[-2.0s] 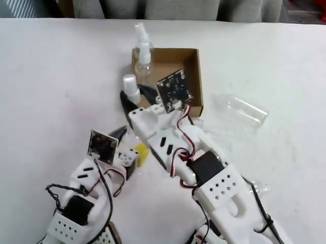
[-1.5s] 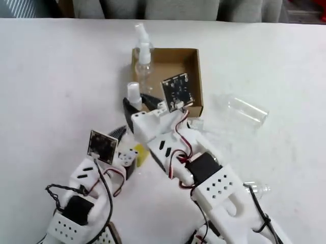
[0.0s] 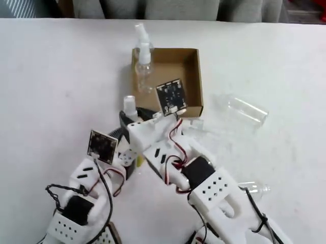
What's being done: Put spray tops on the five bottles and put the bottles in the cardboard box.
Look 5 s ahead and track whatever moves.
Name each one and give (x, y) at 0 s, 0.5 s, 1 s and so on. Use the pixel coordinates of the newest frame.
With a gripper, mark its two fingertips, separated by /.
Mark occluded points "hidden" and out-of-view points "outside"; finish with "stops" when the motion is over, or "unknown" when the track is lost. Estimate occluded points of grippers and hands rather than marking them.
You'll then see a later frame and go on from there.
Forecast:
clear plastic bottle: (133, 141) (133, 141) (133, 141) (133, 141) (133, 132) (140, 133) (138, 132) (133, 122) (129, 115) stops
white spray top: (131, 109) (131, 112) (133, 114) (133, 114) (128, 107) (141, 109) (137, 110) (123, 104) (113, 100) (110, 99) (114, 102)
left gripper: (127, 127)/(151, 142) (127, 127)/(151, 142) (127, 127)/(151, 142) (126, 127)/(150, 142) (123, 115)/(151, 122) (134, 111)/(162, 123) (130, 110)/(160, 123) (116, 107)/(149, 112) (106, 104)/(141, 104) (103, 103)/(139, 102) (106, 104)/(142, 105)
right gripper: (121, 111)/(136, 108) (121, 114)/(136, 111) (123, 120)/(142, 112) (133, 111)/(147, 104) (157, 88)/(162, 87) (157, 69)/(162, 68) (146, 85)/(150, 83) (168, 96)/(172, 94) (164, 123)/(168, 120) (134, 149)/(139, 147) (131, 145)/(135, 142)

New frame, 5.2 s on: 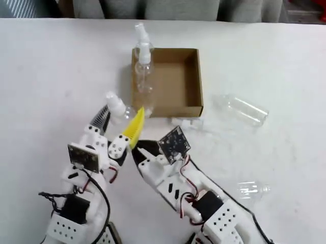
clear plastic bottle: (130, 116) (131, 118) (133, 119) (132, 113) (137, 96) (142, 78) (141, 81) (141, 84) (142, 85) (141, 88) (142, 90)
white spray top: (116, 104) (122, 110) (127, 109) (126, 101) (132, 76) (140, 57) (140, 61) (140, 64) (140, 65) (140, 69) (141, 71)
left gripper: (108, 104)/(144, 107) (113, 106)/(147, 109) (119, 106)/(150, 111) (118, 98)/(150, 103) (125, 75)/(156, 80) (132, 58)/(161, 61) (133, 63)/(159, 65) (134, 67)/(158, 69) (134, 68)/(157, 70) (134, 72)/(157, 74) (133, 72)/(160, 77)
right gripper: (132, 144)/(136, 141) (133, 144)/(138, 140) (149, 147)/(153, 145) (174, 143)/(179, 142) (184, 141)/(188, 141) stops

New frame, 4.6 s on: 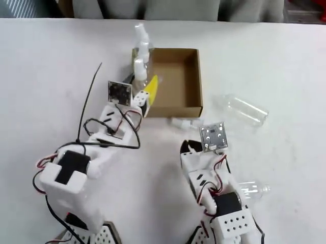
left gripper: (134, 73)/(157, 75) (133, 72)/(161, 77) (133, 73)/(165, 82) (132, 78)/(169, 90) (128, 78)/(152, 85) (118, 98)/(130, 99) (112, 125)/(121, 125) (112, 145)/(116, 146) (113, 147)/(118, 148) stops
right gripper: (184, 140)/(189, 140) (184, 140)/(189, 140) (184, 140)/(189, 140) (184, 140)/(189, 140) (184, 140)/(189, 140) (199, 138)/(204, 138) (218, 137)/(223, 137) (231, 132)/(236, 131) (224, 118)/(228, 114) (189, 131)/(192, 123) (183, 131)/(186, 121)

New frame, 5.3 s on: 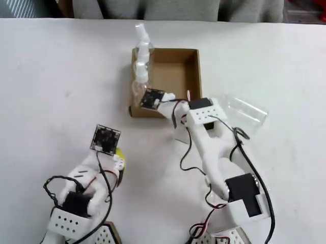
white spray top: (142, 73) (142, 73) (142, 73) (142, 73) (142, 73) (142, 73) (142, 73) (141, 70) (140, 67) (145, 66) (146, 74)
white spray top: hidden hidden (162, 142) (162, 139) (162, 138) (162, 138) (162, 138) (162, 138) (162, 138) (159, 137) (148, 137)
left gripper: (115, 148)/(119, 148) (115, 148)/(119, 148) (115, 148)/(119, 148) (117, 145)/(122, 146) (132, 139)/(139, 140) (149, 136)/(163, 138) (155, 132)/(175, 134) (154, 130)/(174, 130) (154, 130)/(172, 129) (157, 129)/(166, 130) (146, 127)/(154, 129)
right gripper: (180, 129)/(183, 120) (170, 134)/(175, 127) (160, 140)/(166, 133) (189, 143)/(195, 137) (199, 143)/(205, 139) (201, 143)/(207, 138) (202, 142)/(208, 138) (202, 142)/(208, 138) (202, 142)/(208, 138) (202, 142)/(208, 138) (211, 137)/(218, 132)

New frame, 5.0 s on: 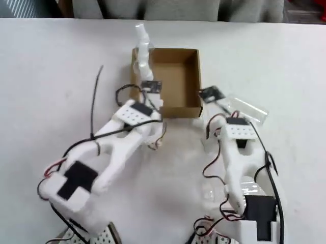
white spray top: (148, 137) (140, 138) (137, 138) stops
right gripper: (211, 137)/(218, 132) (229, 116)/(237, 106) (235, 108)/(244, 90) (232, 112)/(242, 90) (231, 115)/(241, 95) (245, 103)/(255, 87) (275, 112)/(288, 98) (285, 136)/(299, 123) (279, 150)/(293, 137) (282, 151)/(296, 139) (286, 157)/(301, 146)

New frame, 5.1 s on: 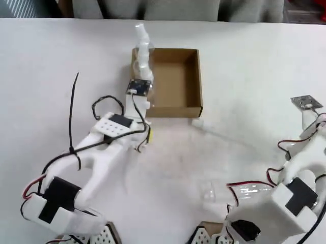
white spray top: (137, 139) (137, 139) (137, 139) (137, 139) (137, 139) (137, 139) (137, 139) (137, 132) (135, 116) (134, 100) (133, 90)
clear plastic bottle: hidden hidden hidden hidden hidden hidden hidden (242, 95) (227, 106) (212, 117) (203, 124)
left gripper: (140, 129)/(151, 131) (140, 129)/(151, 131) (140, 129)/(151, 131) (140, 129)/(151, 131) (140, 129)/(151, 131) (140, 129)/(151, 131) (140, 129)/(151, 131) (138, 123)/(150, 125) (134, 110)/(148, 111) (129, 97)/(146, 97) (126, 89)/(145, 88)
right gripper: (287, 159)/(303, 148) (279, 155)/(294, 145) (274, 153)/(290, 143) (275, 152)/(291, 142) (271, 142)/(287, 133) (257, 121)/(276, 115) (243, 99)/(264, 97) (229, 90)/(251, 89) (213, 99)/(235, 98) (197, 108)/(220, 106) (187, 113)/(210, 111)

